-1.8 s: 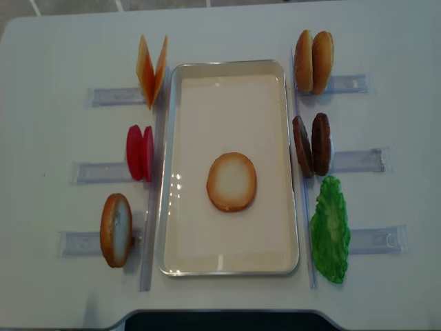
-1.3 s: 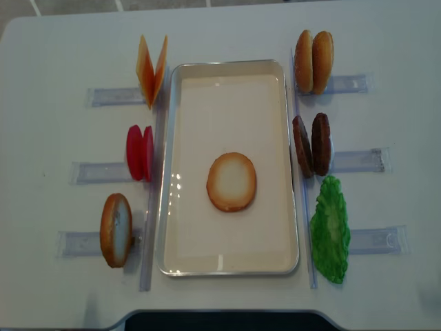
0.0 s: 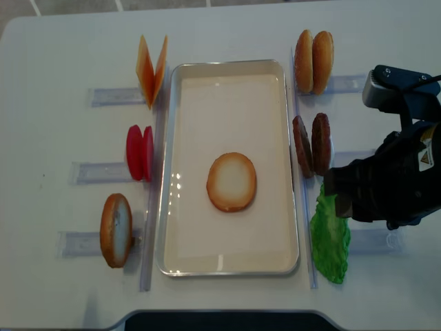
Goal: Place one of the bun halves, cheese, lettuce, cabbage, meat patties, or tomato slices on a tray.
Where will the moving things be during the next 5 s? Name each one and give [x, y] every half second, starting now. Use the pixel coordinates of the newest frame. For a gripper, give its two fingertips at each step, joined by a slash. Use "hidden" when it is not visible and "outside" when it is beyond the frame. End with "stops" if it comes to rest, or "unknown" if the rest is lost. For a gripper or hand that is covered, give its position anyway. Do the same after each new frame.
green lettuce leaf: [332, 225] [332, 225] [332, 225] [326, 219] [285, 178] [235, 160] [209, 173] [208, 176] [215, 168] [214, 172] [216, 177]
black robot gripper: [340, 215]/[361, 219] [335, 215]/[353, 217] [335, 217]/[351, 219] [333, 211]/[339, 212] [294, 171]/[299, 173] [242, 153]/[247, 156] [215, 164]/[219, 168] [212, 168]/[216, 172] [219, 160]/[223, 164] [219, 163]/[223, 167] [221, 167]/[226, 171]

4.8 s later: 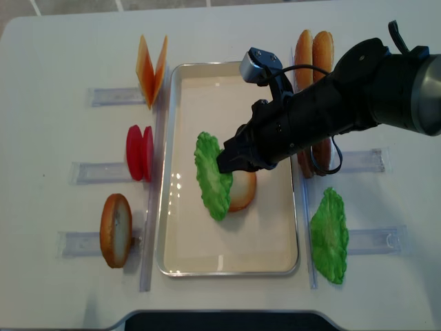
green lettuce leaf: [214, 176] [219, 179] [228, 180] [234, 185] stops
black robot gripper: [218, 166]/[222, 170] [226, 168]/[232, 172] [238, 170]/[252, 170] [236, 158]/[264, 160] [264, 127]/[294, 132] [376, 122]/[396, 121] outside outside outside outside outside

